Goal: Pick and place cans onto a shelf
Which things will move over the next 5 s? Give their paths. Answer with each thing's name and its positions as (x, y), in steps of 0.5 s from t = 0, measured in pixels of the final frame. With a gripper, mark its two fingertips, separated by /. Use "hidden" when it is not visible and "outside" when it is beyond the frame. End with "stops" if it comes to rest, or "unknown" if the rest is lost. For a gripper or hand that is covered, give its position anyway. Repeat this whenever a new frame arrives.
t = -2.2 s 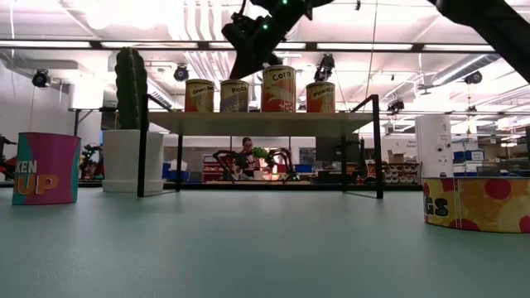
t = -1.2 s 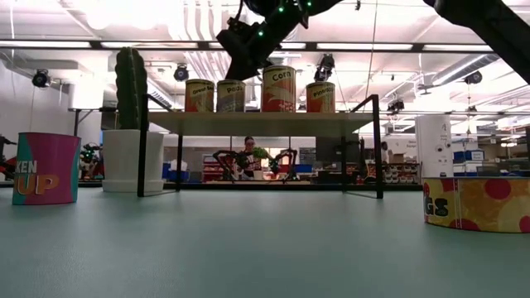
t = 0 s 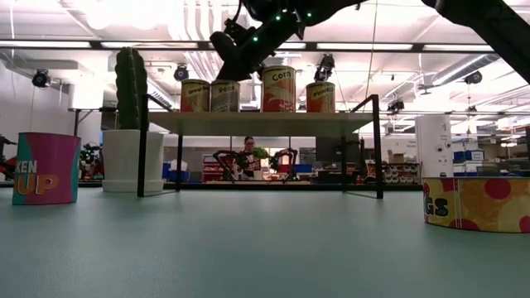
robot's left gripper: outside outside outside outside outside outside outside outside (156, 16)/(156, 16) (74, 84)/(74, 84) (46, 102)/(44, 99)
robot's right gripper: (216, 83)/(217, 84) (214, 83)/(214, 83) (211, 80)/(211, 80) (218, 67)/(218, 67) (237, 78)/(237, 78) (237, 82)/(237, 82) (232, 36)/(232, 36) (268, 55)/(268, 55) (303, 45)/(303, 45) outside outside

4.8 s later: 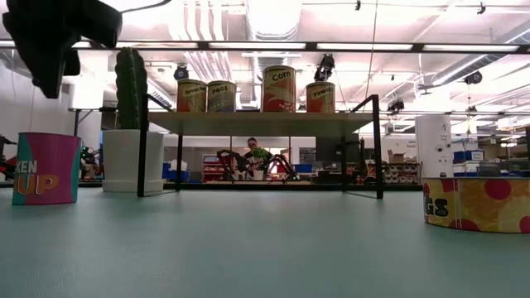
pink and teal chicken soup can: (47, 169) (47, 169) (47, 169) (46, 169) (46, 169) (53, 151) (133, 74) (188, 37) (203, 59) (211, 82) (216, 91)
robot's left gripper: (51, 99)/(51, 99) (57, 112)/(57, 104) (56, 132)/(57, 130) (55, 145)/(57, 147) (53, 153)/(55, 156) (60, 138)/(62, 135) (148, 40)/(154, 18) (177, 30)/(188, 15) (198, 52)/(208, 46) (208, 75)/(217, 73) (212, 81)/(223, 81)

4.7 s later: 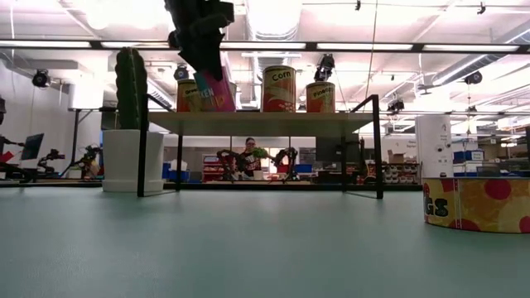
robot's left gripper: (209, 80)/(219, 79) (213, 82)/(224, 80) (216, 81)/(227, 80) (217, 81)/(229, 79) (217, 81)/(229, 79) (218, 77)/(231, 75) (219, 39)/(223, 35) (232, 39)/(232, 39) (223, 71)/(224, 71) (217, 72)/(217, 72) (207, 77)/(207, 77)

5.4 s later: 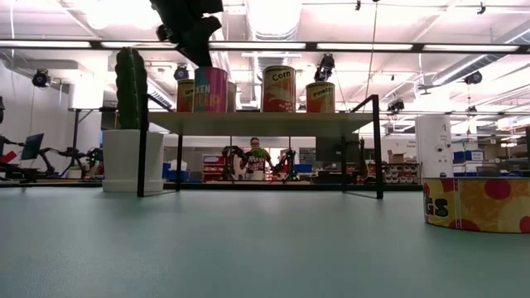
pink and teal chicken soup can: (210, 90) (211, 91) (204, 92) (196, 92) (192, 91) (187, 91) stops
robot's left gripper: (211, 72)/(211, 72) (221, 75)/(221, 75) (212, 82)/(212, 82) (201, 84)/(201, 84) (198, 80)/(198, 80) (198, 71)/(198, 71) (188, 21)/(188, 21) (151, 19)/(151, 19) (149, 4)/(149, 4) stops
robot's right gripper: outside outside outside outside outside outside outside (336, 1)/(336, 2) (385, 45)/(384, 46) (453, 99)/(453, 100) (468, 128)/(452, 139)

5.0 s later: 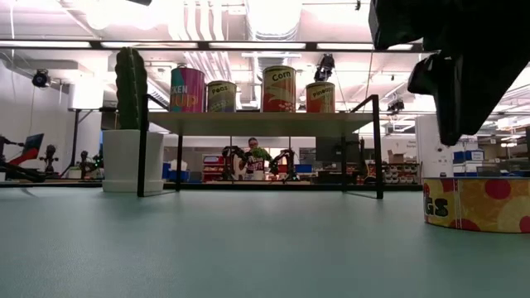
short yellow can with red spots: (482, 204) (482, 204) (462, 191) (399, 143) (280, 45) (232, 9) (215, 7) (214, 29) (223, 68) (226, 99) (228, 103)
robot's right gripper: (468, 128)/(452, 139) (454, 174)/(434, 175) (444, 186)/(443, 186) (388, 138)/(388, 138) (275, 44)/(275, 44) (238, 4)/(238, 4) outside (221, 32)/(221, 32) (229, 67)/(229, 67) (230, 88)/(230, 88) (231, 93)/(231, 93)

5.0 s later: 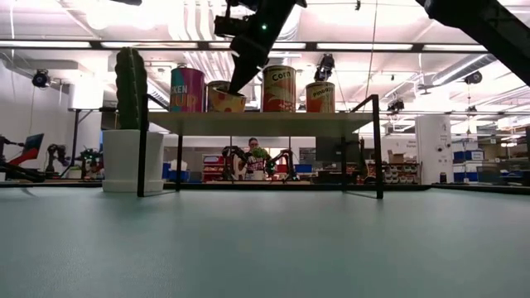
robot's right gripper: (231, 93)/(231, 93) (227, 86)/(229, 85) (218, 93)/(218, 93) (231, 98)/(231, 98) (221, 88)/(221, 88) (221, 92)/(221, 92) (222, 98)/(222, 98) (227, 97)/(227, 97) (228, 89)/(228, 89) (222, 92)/(222, 92) (236, 98)/(236, 98)

